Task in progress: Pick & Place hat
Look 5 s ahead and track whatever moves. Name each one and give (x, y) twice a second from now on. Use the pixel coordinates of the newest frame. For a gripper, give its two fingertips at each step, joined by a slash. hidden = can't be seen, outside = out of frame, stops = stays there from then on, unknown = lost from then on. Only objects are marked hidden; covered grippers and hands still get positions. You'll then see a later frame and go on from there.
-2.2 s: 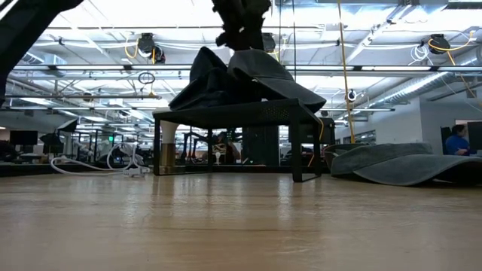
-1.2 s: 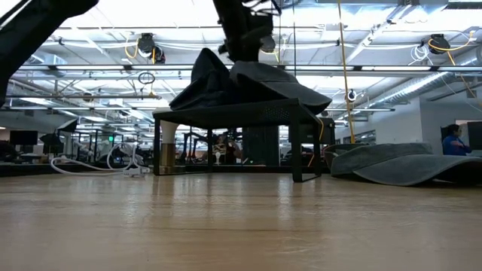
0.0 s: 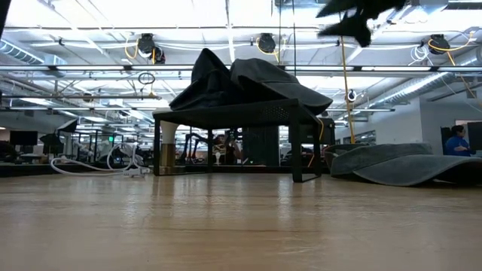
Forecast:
robot's right gripper: (313, 18)/(316, 34) (298, 81)/(305, 86) (281, 89)/(288, 93) (284, 90)/(291, 94) (292, 58)/(297, 66) (355, 61)/(354, 71) (392, 51)/(384, 58) (453, 76)/(437, 74) outside/(479, 101) outside/(474, 130) (465, 167)/(445, 145)

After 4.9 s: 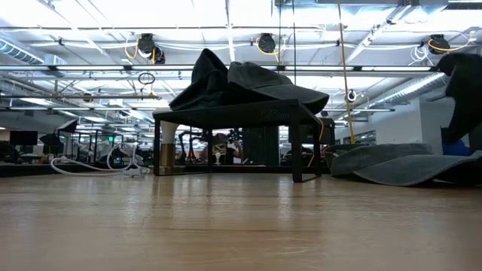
grey baseball cap: (408, 165) (407, 161) (413, 132) (387, 66) (310, 14) hidden hidden hidden hidden hidden hidden
robot's right gripper: (469, 164)/(448, 142) (446, 165)/(440, 158) (440, 91)/(440, 91) (453, 6)/(452, 6) outside outside outside outside outside outside outside

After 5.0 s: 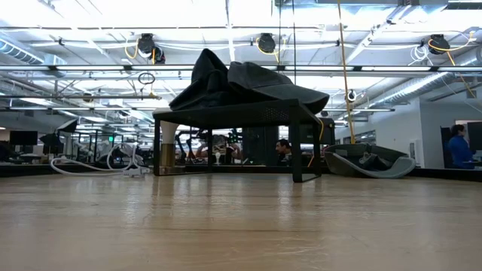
grey baseball cap: hidden hidden hidden hidden hidden hidden hidden (267, 2) (284, 18) (280, 37) (278, 60)
robot's left gripper: outside outside outside outside outside outside outside outside outside outside (270, 26)/(271, 25)

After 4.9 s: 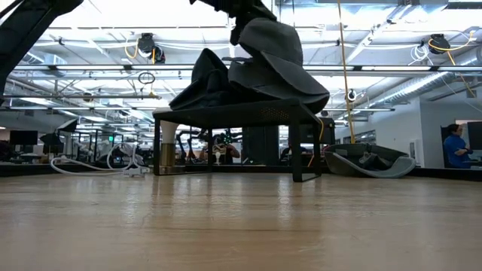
grey baseball cap: (279, 56) (276, 70) (273, 75) stops
robot's left gripper: (274, 18)/(275, 16) (244, 59)/(245, 58) (242, 79)/(243, 78) (238, 75)/(251, 65) (230, 52)/(246, 37) (206, 8)/outside outside outside outside stops
robot's right gripper: outside outside outside outside outside outside outside outside outside/(317, 7) (377, 111)/(376, 104) (378, 145)/(381, 130)

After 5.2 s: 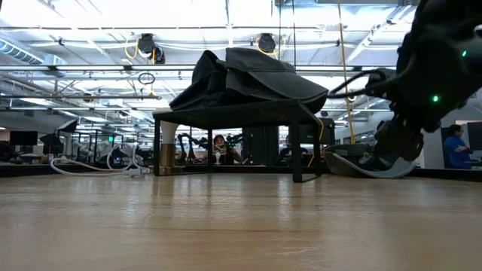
grey baseball cap: (369, 161) (369, 161) (369, 162) (369, 163) (393, 164) (426, 160) (442, 125) (448, 83) hidden hidden hidden
robot's right gripper: (375, 152)/(382, 139) (354, 167)/(360, 153) (353, 167)/(361, 154) (357, 163)/(358, 162) (388, 163)/(389, 163) (464, 158)/(463, 158) outside outside outside outside outside

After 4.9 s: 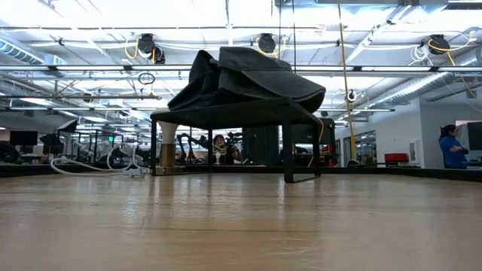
grey baseball cap: hidden hidden hidden hidden hidden hidden hidden (238, 0) (259, 3) (264, 15) (265, 31)
robot's left gripper: outside outside outside outside outside outside outside outside outside outside (262, 6)/(263, 4)

